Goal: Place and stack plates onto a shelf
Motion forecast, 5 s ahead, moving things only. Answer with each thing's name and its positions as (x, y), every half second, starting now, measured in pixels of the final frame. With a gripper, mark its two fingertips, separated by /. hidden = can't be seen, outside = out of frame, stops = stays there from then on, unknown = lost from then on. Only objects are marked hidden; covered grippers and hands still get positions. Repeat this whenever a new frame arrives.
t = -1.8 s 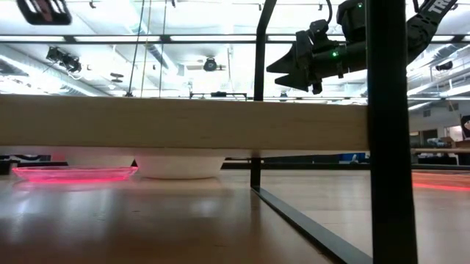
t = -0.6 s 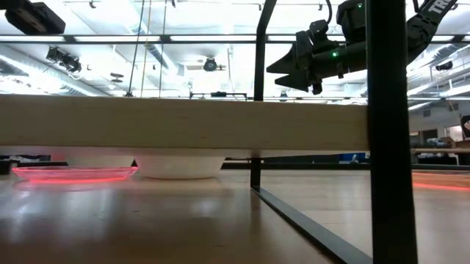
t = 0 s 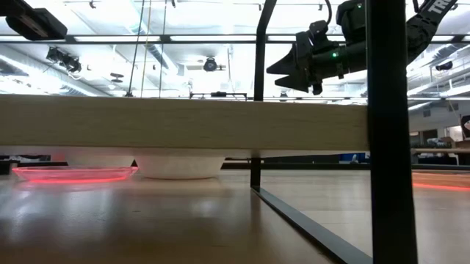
robot's left gripper: outside outside outside (9, 77)/outside (86, 89)/(69, 86) (158, 97)/(153, 97) (185, 100)/(187, 97) (186, 136)/(188, 135) (183, 156)/(184, 155) (179, 166)/(181, 166) (180, 166)/(181, 166)

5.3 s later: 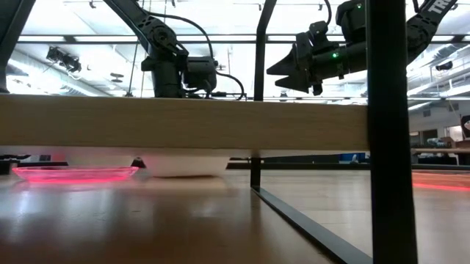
paper bowl with blue pattern: (186, 158) (186, 157) (166, 149) (163, 64) (122, 11) (122, 1) (111, 25) (99, 48) (102, 48) stops
robot's left gripper: (180, 166)/(181, 166) (179, 165)/(179, 165) (166, 140)/(166, 140) (164, 91)/(164, 90) (139, 49)/(139, 48) (131, 26)/(131, 25) (122, 66)/(122, 64) (126, 113)/(125, 112) (128, 114)/(128, 112) (130, 121)/(127, 106) (130, 124)/(126, 105)

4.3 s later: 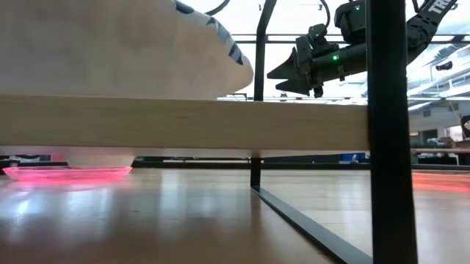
robot's left gripper: (130, 118)/(128, 109) (132, 123)/(128, 104) (132, 107)/(129, 88) (139, 86)/(135, 73) (151, 97)/(148, 88) (157, 102)/(154, 96) (151, 110)/(156, 107) (141, 115)/(149, 114) (140, 132)/(148, 133) (136, 142)/(145, 143) (133, 152)/(142, 154)

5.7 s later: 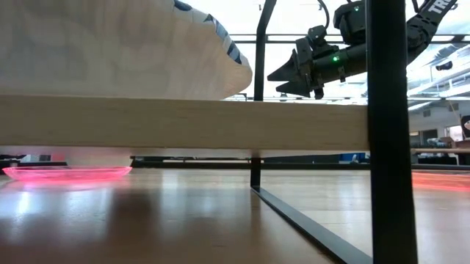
white paper bowl: (100, 155) (101, 155) (114, 153) (123, 149) hidden hidden hidden (136, 14) (136, 11) (132, 11) (126, 16)
robot's left gripper: (126, 157)/(134, 161) (129, 160)/(134, 162) (132, 159)/(132, 159) (144, 139)/(144, 139) (152, 108)/(152, 108) (133, 85)/(132, 85) (107, 39)/(106, 38) outside outside outside outside
robot's right gripper: (268, 78)/(276, 89) (268, 78)/(276, 89) (268, 78)/(276, 89) (268, 79)/(276, 89) (268, 79)/(276, 90) (268, 80)/(276, 90) (269, 86)/(278, 96) stops

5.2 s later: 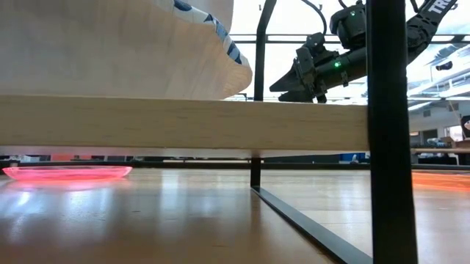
white paper bowl: (123, 18) (119, 23) (114, 32) (112, 35) stops
robot's left gripper: outside outside outside outside outside outside outside (142, 24)/(127, 12) (158, 64)/(150, 59) (163, 69)/(158, 65) (164, 69)/(159, 64)
robot's right gripper: (270, 89)/(278, 98) (270, 89)/(278, 98) (270, 89)/(278, 98) (270, 89)/(278, 98) (269, 88)/(278, 97) (270, 72)/(273, 86) (291, 19)/(285, 40) (322, 7)/(310, 33) (350, 18)/(339, 45) (382, 14)/(371, 45) (408, 16)/(392, 50)

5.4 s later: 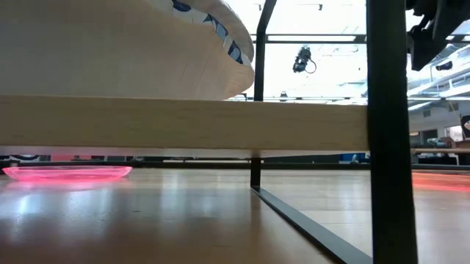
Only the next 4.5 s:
paper dish with blue floral rim: hidden hidden hidden hidden hidden (469, 135) (467, 124) (459, 118) (447, 120) (442, 123)
robot's right gripper: (439, 42)/(418, 70) (455, 68)/(426, 88) outside/(446, 114) outside/(464, 133) outside outside outside (457, 88)/(454, 89) (426, 90)/(426, 90) (404, 92)/(404, 92)

